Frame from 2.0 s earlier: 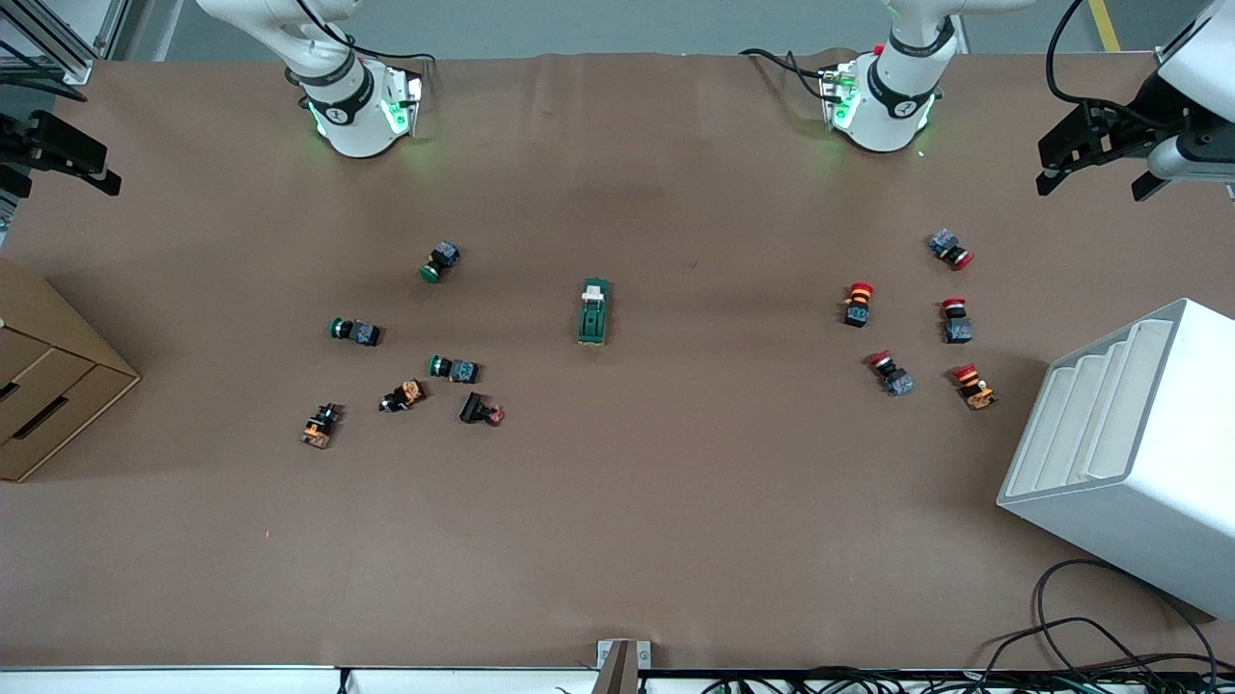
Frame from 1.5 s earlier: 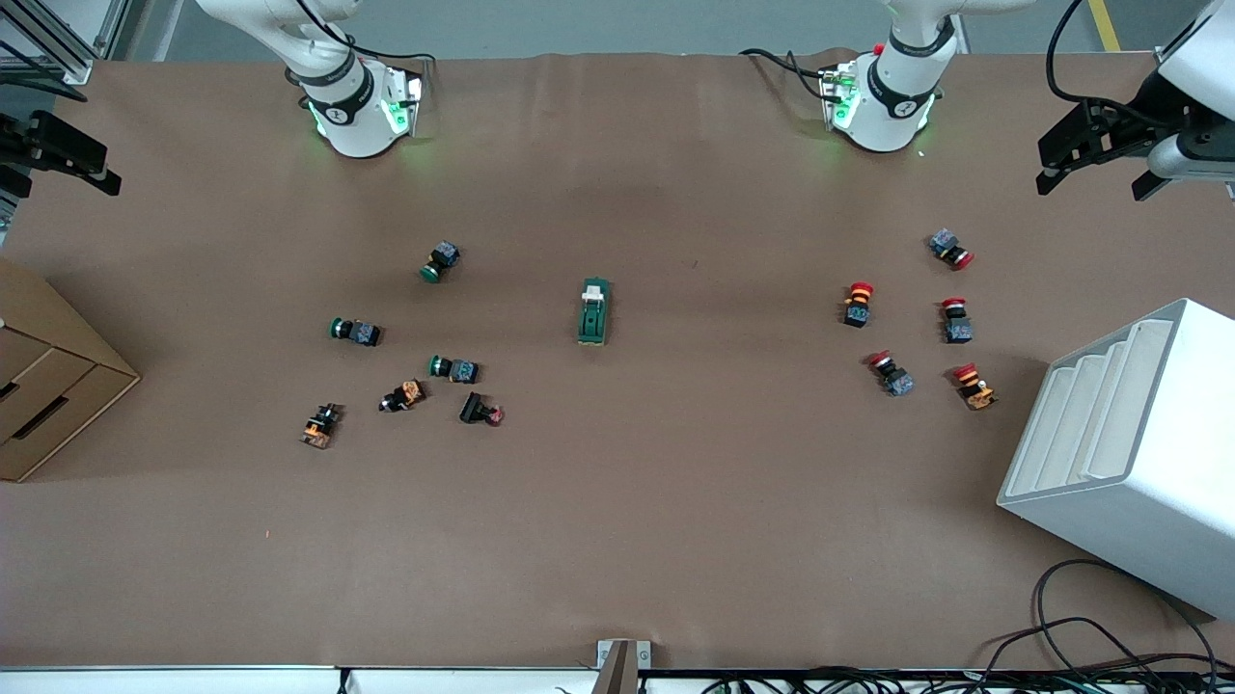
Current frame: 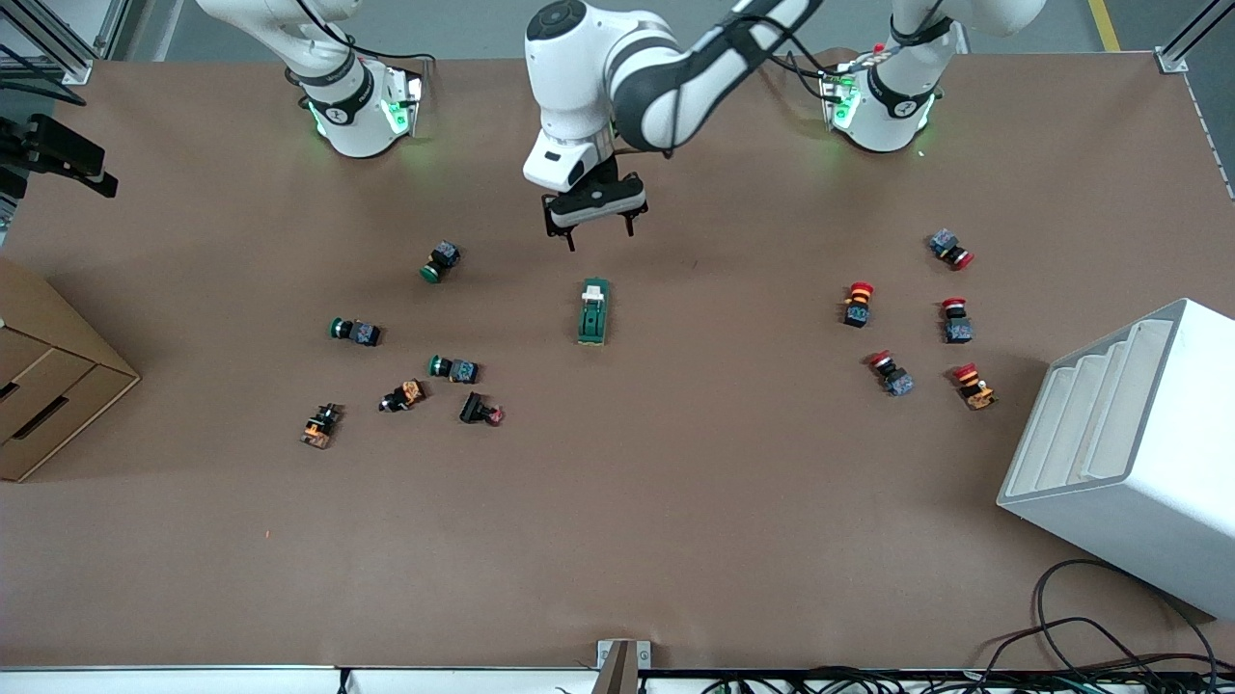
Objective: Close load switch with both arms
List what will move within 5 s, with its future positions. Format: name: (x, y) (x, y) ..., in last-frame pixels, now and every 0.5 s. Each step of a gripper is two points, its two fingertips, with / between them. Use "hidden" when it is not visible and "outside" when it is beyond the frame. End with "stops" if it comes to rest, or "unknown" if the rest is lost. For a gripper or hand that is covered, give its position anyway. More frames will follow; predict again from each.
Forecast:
robot's left gripper: (572, 247)/(626, 233) (565, 261)/(614, 250) (569, 268)/(615, 265) (580, 277)/(626, 278) stops
robot's right gripper: (26, 191)/(112, 190) (24, 200)/(107, 201) (36, 220)/(117, 221) (115, 270)/(184, 279) (299, 291)/(354, 314) (453, 283)/(498, 310) (537, 282)/(576, 311) (576, 280)/(612, 306) (578, 290)/(613, 315) (584, 288)/(619, 313) (588, 289)/(623, 314)

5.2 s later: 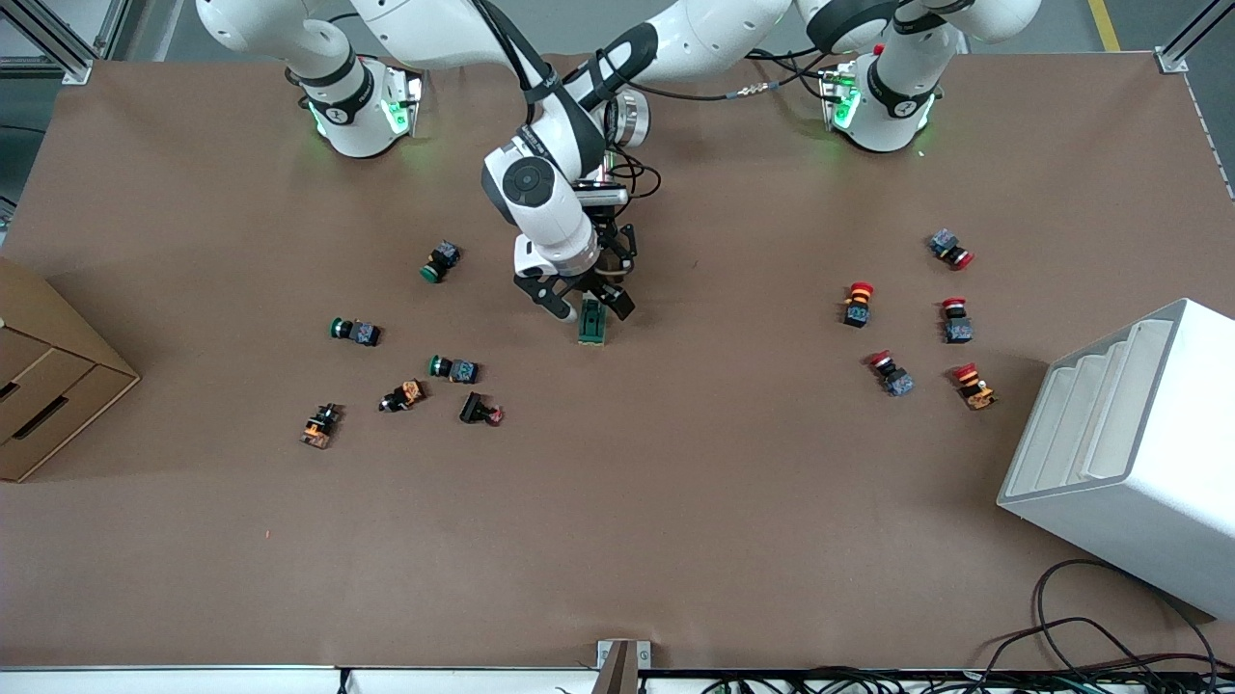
white lever of green load switch: (592, 299) (592, 306) (591, 312) (590, 319) (590, 328) stops
robot's left gripper: (574, 284)/(620, 282) (574, 284)/(620, 282) (574, 284)/(620, 282) (574, 284)/(620, 282) (572, 285)/(618, 283) (571, 285)/(617, 284) (571, 285)/(617, 284) (571, 286)/(617, 284) (566, 291)/(612, 284) (552, 295)/(601, 281) (572, 326)/(627, 305)
robot's right gripper: (589, 290)/(624, 314) (591, 292)/(625, 318) (595, 314)/(628, 342) (593, 317)/(627, 343) (590, 326)/(624, 352) (590, 336)/(624, 363) (586, 344)/(621, 369) (503, 365)/(547, 387) (346, 347)/(402, 356) (171, 304)/(239, 310) (122, 296)/(194, 301)

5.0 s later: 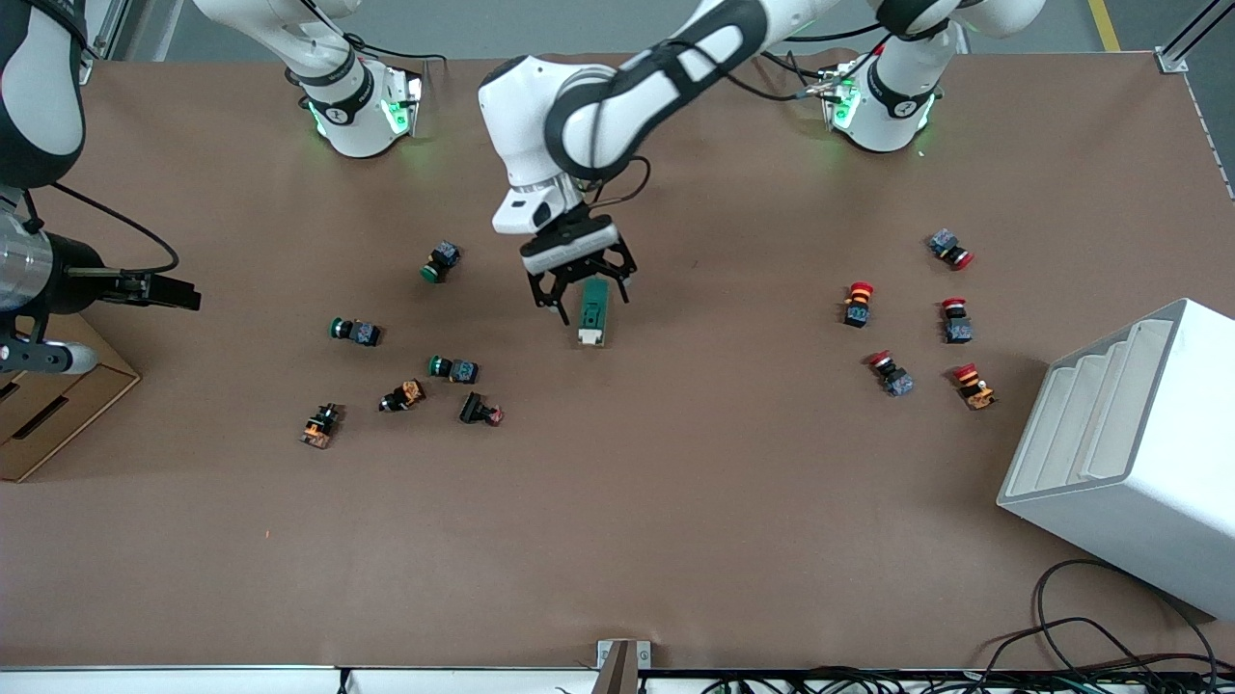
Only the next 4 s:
robot's left gripper: (570, 323)/(624, 303) (650, 362)/(712, 334) (778, 360)/(853, 337) (969, 326)/(1055, 317) (1070, 244)/(1164, 244) (1061, 202)/(1153, 203) (1054, 194)/(1145, 197) (1038, 200)/(1126, 203) (1044, 201)/(1133, 204)
robot's right gripper: (123, 296)/(195, 301) (102, 293)/(176, 295) (102, 293)/(176, 293) (96, 290)/(171, 291) (87, 286)/(163, 287) (77, 284)/(155, 285) (70, 268)/(148, 270) (37, 233)/(118, 238) (42, 200)/(124, 203)

